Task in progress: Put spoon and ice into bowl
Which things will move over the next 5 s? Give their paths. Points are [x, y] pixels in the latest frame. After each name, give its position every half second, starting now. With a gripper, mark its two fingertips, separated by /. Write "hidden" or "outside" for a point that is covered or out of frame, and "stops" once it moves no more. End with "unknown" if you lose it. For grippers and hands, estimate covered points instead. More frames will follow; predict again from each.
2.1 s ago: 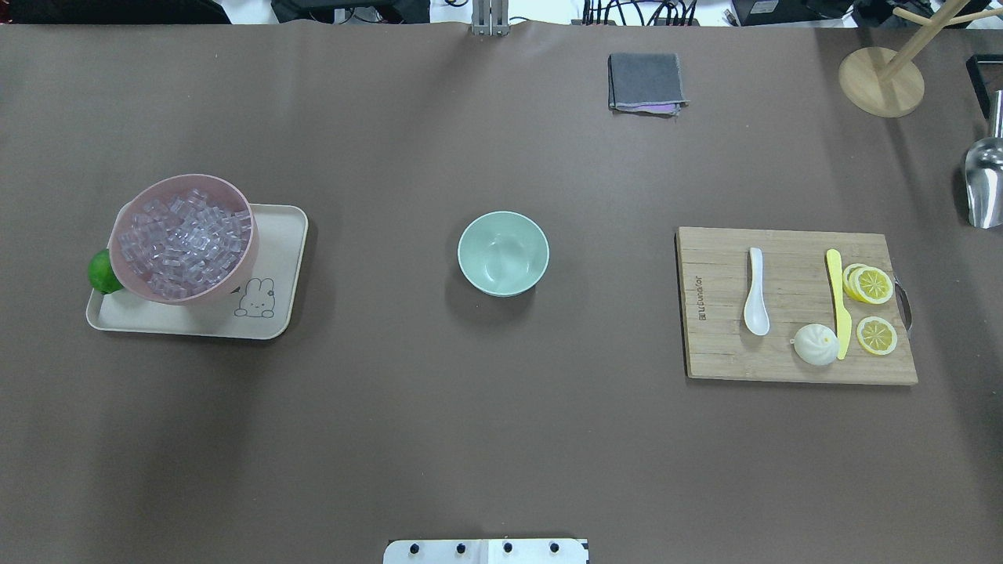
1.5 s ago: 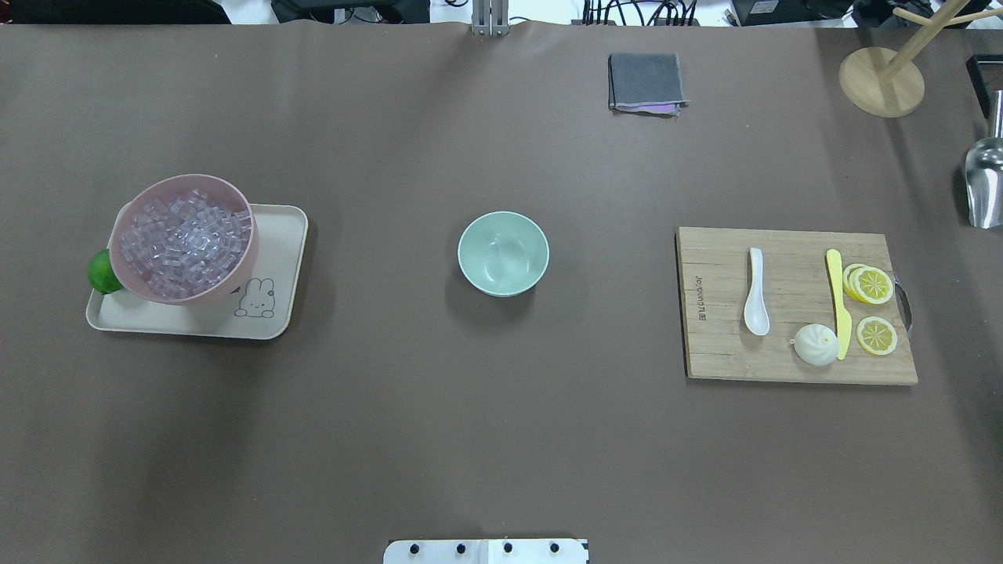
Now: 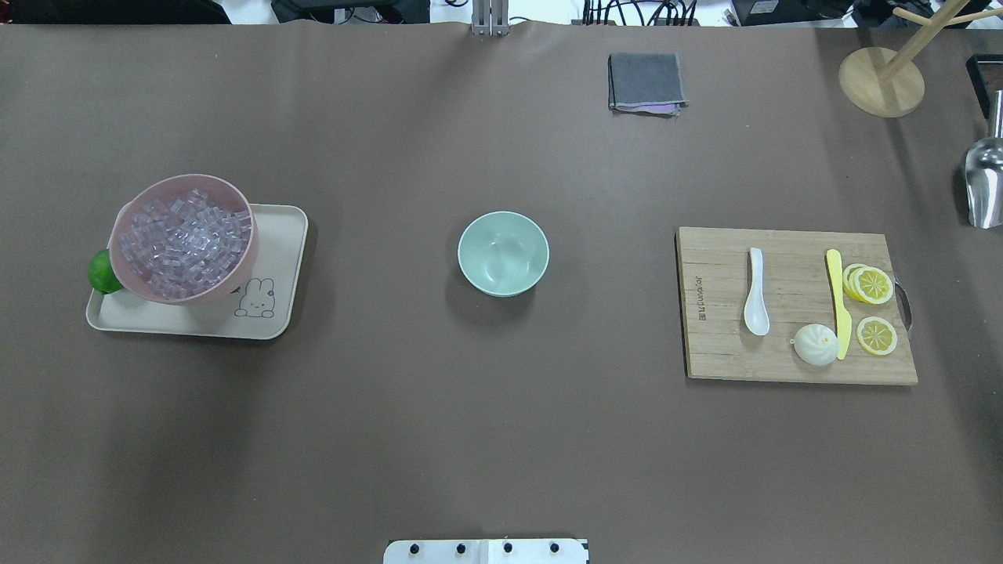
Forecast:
white ceramic spoon: [757, 295] [757, 295] [757, 295] [757, 295] [757, 295] [757, 295] [757, 295] [758, 296] [746, 290] [720, 276] [668, 253]
robot's left gripper: outside outside outside outside outside/[47, 163] [16, 153]/[77, 156] [17, 150]/[78, 153] [17, 150]/[78, 153] [16, 151]/[77, 153] [28, 150]/[91, 153] [78, 167]/[141, 156]
robot's right gripper: outside outside outside [925, 220]/[972, 214] [806, 226]/[854, 229] [736, 250]/[779, 254] [734, 266]/[768, 269] [747, 273]/[770, 275] [748, 274]/[758, 275] [718, 251]/[728, 252] [656, 220]/[666, 223]

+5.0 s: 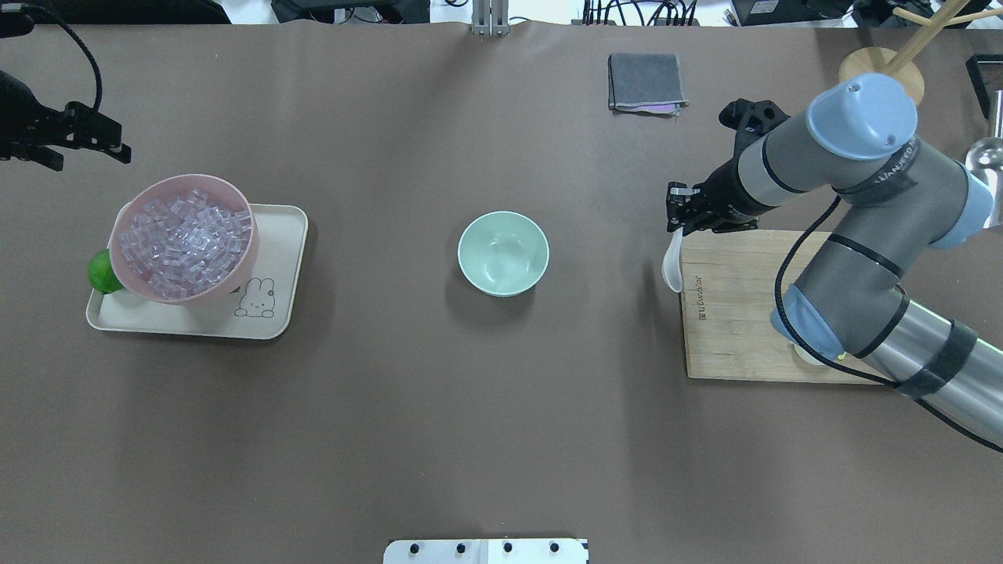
white ceramic spoon: [674, 255] [587, 218] [540, 206] [517, 206] [511, 231] [508, 244] stops
robot's left gripper: [73, 165]/[137, 156] [132, 188]/[193, 163] [135, 208]/[192, 175] [138, 229]/[190, 195] [145, 248]/[195, 216] [163, 259]/[209, 231] [176, 257]/[218, 232] [180, 257]/[222, 235] [189, 254]/[215, 240] [203, 247]/[203, 246] [192, 247]/[217, 235]
robot's right gripper: [661, 222]/[670, 225] [592, 190]/[601, 196] [545, 172]/[554, 179] [532, 178]/[540, 184] [529, 167]/[549, 183] [571, 149]/[620, 184] [656, 154]/[708, 187] [717, 160]/[771, 191] [726, 158]/[779, 189] [728, 159]/[782, 190] [757, 160]/[811, 189]

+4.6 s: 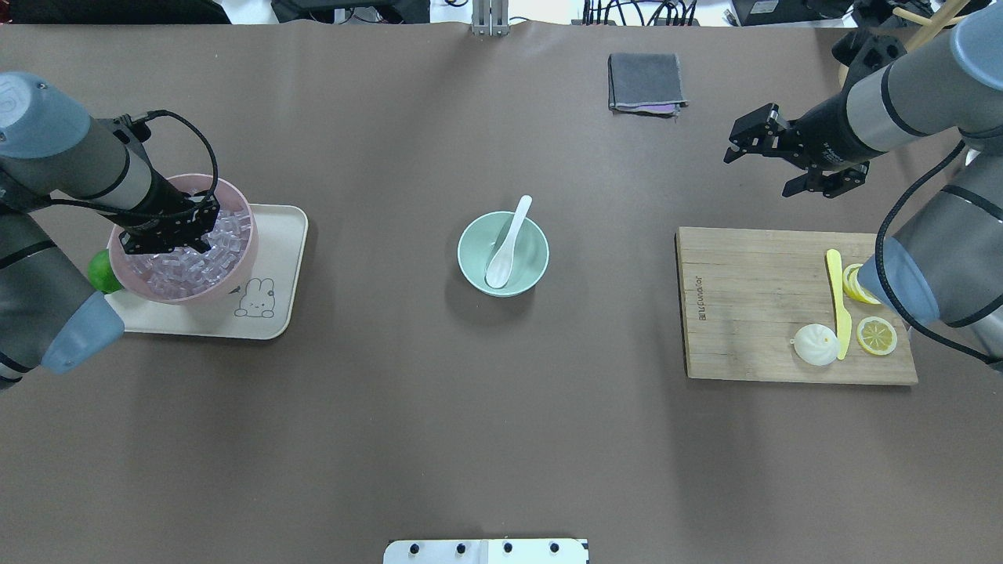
clear ice cube: [197, 241] [197, 241] [197, 241] [197, 241] [197, 240] [202, 231] [322, 203] [422, 213] [471, 229] [481, 247] [491, 263]
robot's left gripper: [203, 246]/[204, 246] [190, 248]/[219, 234] [177, 253]/[224, 229] [178, 253]/[220, 231] [186, 249]/[212, 235] [202, 233]/[220, 223] [314, 207]/[332, 199] [423, 214]/[442, 207] [473, 232]/[501, 224] [394, 219]/[452, 212] [226, 165]/[285, 174]
robot's right gripper: [729, 159]/[782, 189] [766, 161]/[820, 190] [816, 168]/[873, 194] [822, 170]/[879, 196] [823, 170]/[880, 196] [827, 170]/[883, 197] [874, 175]/[931, 198] [949, 195]/outside [964, 208]/outside [979, 206]/outside outside

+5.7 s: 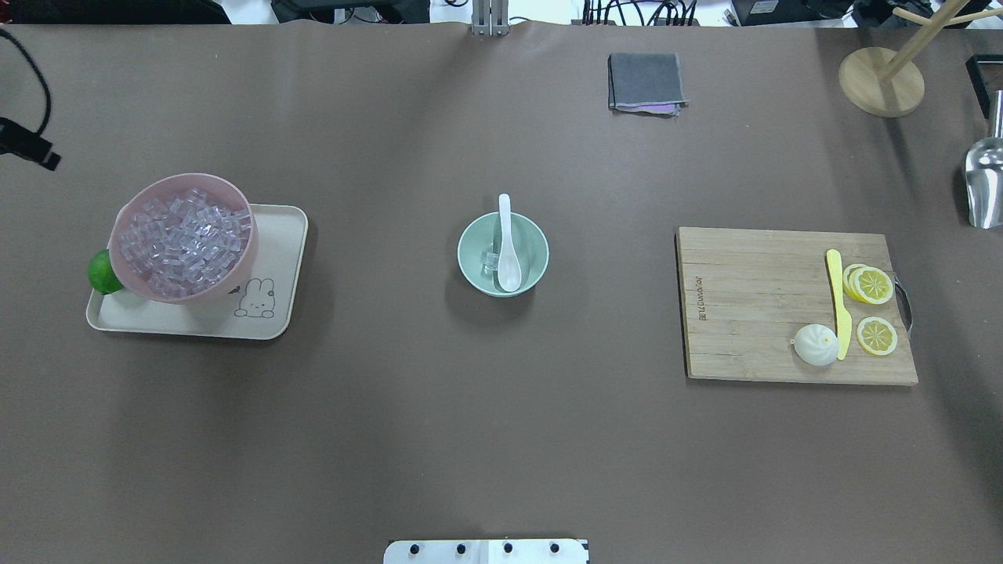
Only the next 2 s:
robot's left gripper: outside/[34, 166] outside outside outside outside

